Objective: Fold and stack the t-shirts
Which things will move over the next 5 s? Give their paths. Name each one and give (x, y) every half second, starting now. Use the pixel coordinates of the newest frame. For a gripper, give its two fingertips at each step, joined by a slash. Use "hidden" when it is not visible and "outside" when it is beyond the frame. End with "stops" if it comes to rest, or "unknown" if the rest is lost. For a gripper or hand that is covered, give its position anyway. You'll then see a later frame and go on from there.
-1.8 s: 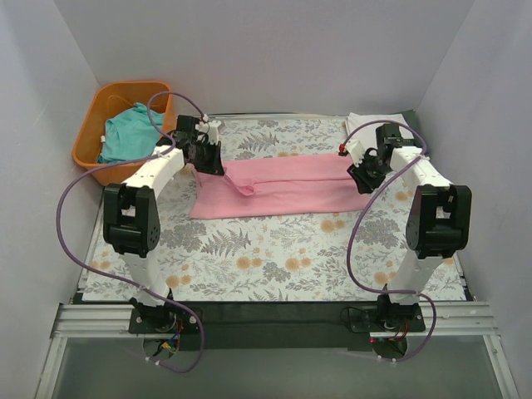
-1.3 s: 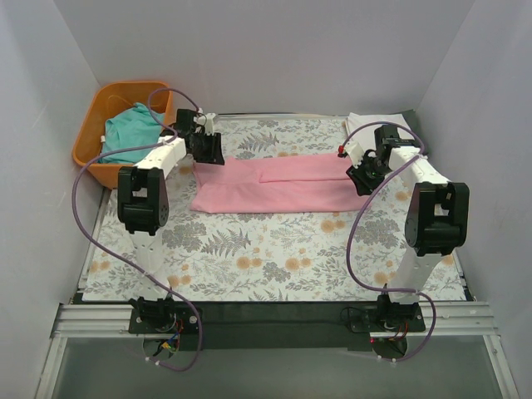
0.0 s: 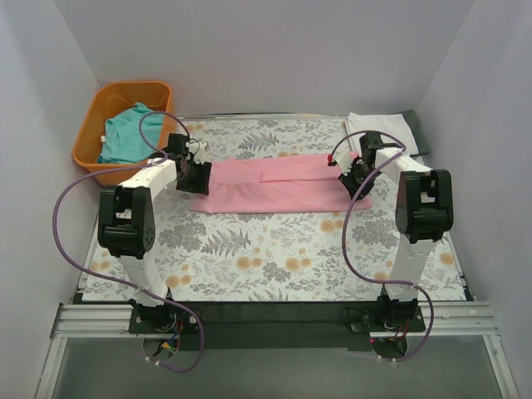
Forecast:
pink t-shirt: (280, 185) (280, 185) (280, 188) (280, 191) (280, 195) (281, 203) (278, 208) (271, 207) (271, 202) (270, 184) (270, 184)
robot's left gripper: (195, 192)/(208, 194) (199, 192)/(207, 193) (197, 195)/(200, 195) (193, 208)/(197, 208) (188, 199)/(196, 200) (217, 199)/(224, 200) (219, 184)/(224, 185) (226, 167)/(234, 169) (238, 184)/(244, 185) (243, 165)/(251, 167) (238, 195)/(245, 208)
robot's right gripper: (353, 201)/(355, 198) (353, 201)/(355, 198) (353, 200)/(355, 198) (352, 201)/(354, 199) (352, 229)/(353, 226) (341, 202)/(342, 199) (336, 234)/(336, 232) (316, 232)/(316, 229) (308, 238)/(309, 236) (303, 222)/(306, 216) (314, 244)/(314, 233)

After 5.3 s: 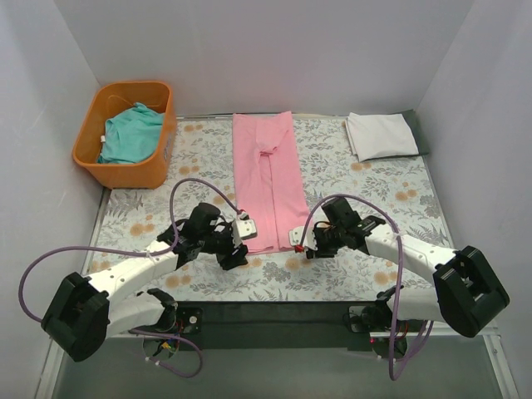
pink t-shirt: (270, 184) (270, 184) (270, 184) (270, 189) (269, 190) (267, 180) (265, 172) (263, 168) (262, 166) (262, 165) (265, 171)
robot's left gripper: (244, 248)/(248, 262) (248, 247)/(252, 261) (249, 248)/(252, 258) (248, 257)/(249, 260) (246, 247)/(247, 250) (240, 204)/(241, 206) (237, 176)/(238, 178) (235, 166)/(236, 168) (229, 162)/(234, 167) (222, 161)/(229, 166) (227, 205)/(234, 206)
robot's right gripper: (312, 254)/(310, 242) (309, 247)/(306, 232) (307, 250)/(306, 245) (309, 255)/(309, 253) (307, 243)/(307, 242) (302, 205)/(302, 204) (297, 185)/(297, 184) (293, 172)/(293, 171) (291, 166)/(291, 156) (294, 158)/(295, 153) (285, 204)/(287, 202)

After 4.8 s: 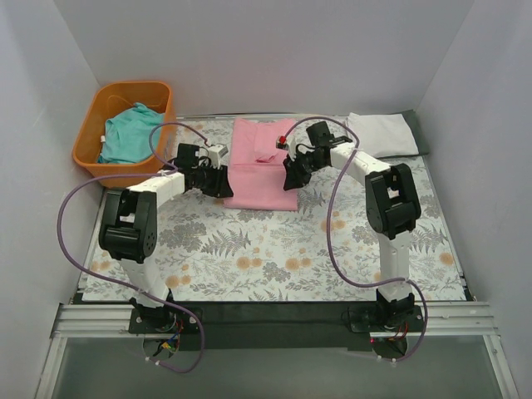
pink t-shirt: (262, 165) (269, 180) (272, 194) (271, 195) (268, 191) (268, 191) (267, 192) (265, 196) (261, 212) (259, 220) (259, 211)
robot's left gripper: (228, 192)/(234, 194) (230, 217)/(236, 218) (231, 219)/(237, 222) (242, 201)/(247, 201) (232, 197)/(239, 200) (223, 223)/(226, 237) (231, 226)/(232, 239) (230, 235)/(230, 239) (226, 249)/(225, 253) (222, 229)/(222, 232) (224, 191)/(224, 193)
robot's right gripper: (284, 189)/(285, 186) (289, 222)/(290, 221) (294, 227)/(296, 224) (296, 203)/(297, 201) (300, 191)/(306, 183) (299, 249)/(298, 231) (293, 249)/(291, 237) (294, 245)/(294, 244) (302, 250)/(302, 248) (299, 229)/(299, 227) (290, 187)/(290, 185)

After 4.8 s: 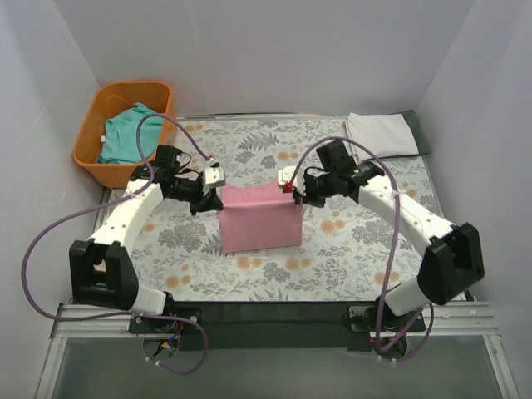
pink t-shirt: (259, 217) (258, 202) (257, 216) (257, 249) (257, 249) (257, 249) (257, 249) (257, 248) (257, 245) (258, 243) (257, 240)
robot's left gripper: (223, 206)/(223, 209) (225, 187)/(226, 188) (229, 193)/(230, 195) (225, 217)/(227, 224) (253, 206)/(254, 217) (257, 221)/(257, 232) (257, 227)/(258, 235) (258, 225)/(258, 227) (261, 210)/(261, 212) (260, 213)/(260, 216) (259, 209)/(259, 211)
robot's right gripper: (295, 203)/(295, 201) (285, 181)/(285, 180) (289, 192)/(289, 191) (299, 231)/(299, 224) (274, 191)/(275, 190) (261, 219)/(261, 218) (260, 224)/(261, 224) (260, 226)/(260, 225) (260, 226)/(260, 225) (267, 202)/(267, 201) (265, 219)/(265, 219)

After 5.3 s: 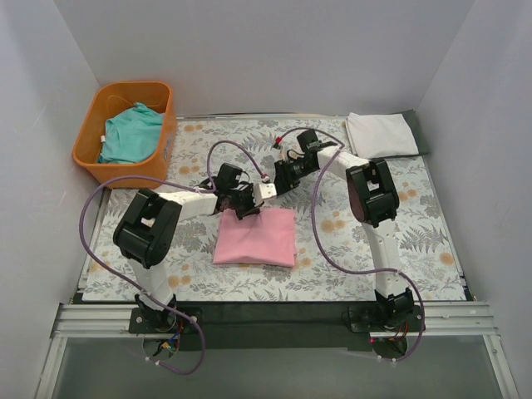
pink t-shirt: (256, 237) (256, 232) (256, 232) (260, 228) (263, 226) (266, 220) (267, 218) (264, 216) (258, 211) stops
robot's left gripper: (259, 210)/(259, 213) (248, 178)/(254, 186) (248, 239)/(251, 240) (241, 257)/(244, 254) (244, 212)/(246, 211) (240, 204)/(242, 201) (241, 195)/(244, 193) (245, 239)/(249, 235) (264, 192)/(271, 196) (283, 210)/(293, 220) (299, 214)/(310, 224)
robot's right gripper: (270, 197)/(273, 195) (295, 173)/(298, 169) (269, 252)/(270, 249) (274, 258)/(276, 257) (276, 217)/(278, 213) (285, 197)/(287, 197) (288, 196)/(290, 194) (295, 232)/(298, 232) (304, 184)/(310, 179) (328, 167)/(349, 163) (331, 171)/(349, 171)

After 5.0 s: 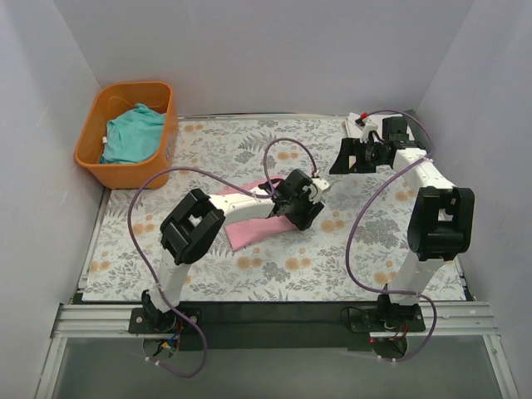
pink t-shirt: (258, 212) (247, 219) (247, 219) (248, 218) (248, 215) (262, 214) (265, 208) (267, 205) (270, 204) (273, 203) (277, 199)
robot's left gripper: (299, 216)/(310, 226) (267, 252)/(273, 265) (270, 230)/(277, 236) (268, 231)/(278, 237) (278, 225)/(280, 226) (290, 212)/(292, 212) (294, 199)/(296, 199) (294, 192)/(297, 192) (298, 195)/(300, 195) (301, 193)/(303, 192) (300, 187)/(307, 186)
robot's right gripper: (331, 171)/(348, 171) (328, 187)/(343, 187) (322, 204)/(334, 209) (321, 201)/(333, 206) (320, 200)/(333, 204) (303, 196)/(317, 204) (290, 189)/(301, 199) (291, 182)/(299, 193) (299, 177)/(306, 189) (291, 184)/(297, 193) (295, 175)/(296, 176)

